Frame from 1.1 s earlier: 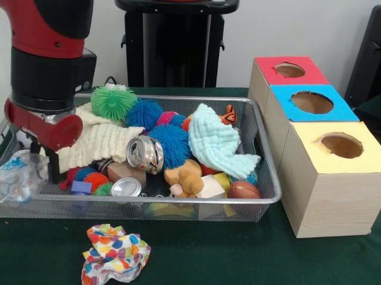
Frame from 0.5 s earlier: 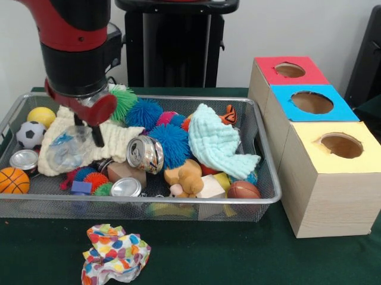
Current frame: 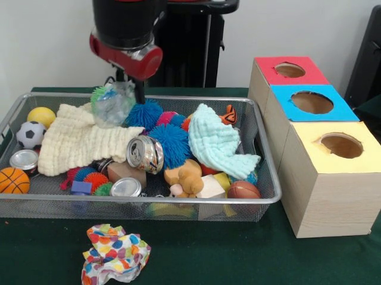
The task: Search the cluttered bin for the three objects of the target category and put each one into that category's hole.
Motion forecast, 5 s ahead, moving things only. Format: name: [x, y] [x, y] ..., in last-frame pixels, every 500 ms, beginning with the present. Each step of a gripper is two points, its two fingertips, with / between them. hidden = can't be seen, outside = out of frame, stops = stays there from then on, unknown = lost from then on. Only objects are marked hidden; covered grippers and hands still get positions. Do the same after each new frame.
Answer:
crushed clear plastic bottle: [114, 105] [138, 88] [142, 85] [163, 70] [210, 40] [248, 51] [288, 62] [300, 73] [295, 87] [288, 96] [298, 95]
gripper: [125, 104]/[119, 100] [152, 85]/[146, 82] [150, 85]/[145, 82] [168, 70]/[162, 67] [217, 40]/[210, 38] [250, 51]/[242, 49] [295, 63]/[288, 60] [311, 68]/[304, 65] [300, 86]/[293, 83] [292, 97]/[286, 94] [301, 99]/[296, 97]

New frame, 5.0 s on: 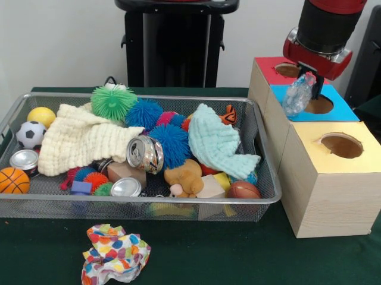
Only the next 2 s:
crushed clear plastic bottle: [298, 95] [305, 92] [309, 107] hidden hidden
gripper: [301, 99]/[296, 97] [307, 96]/[303, 94] [315, 99]/[296, 89] [315, 93]/[297, 81] [319, 68]/[302, 55]

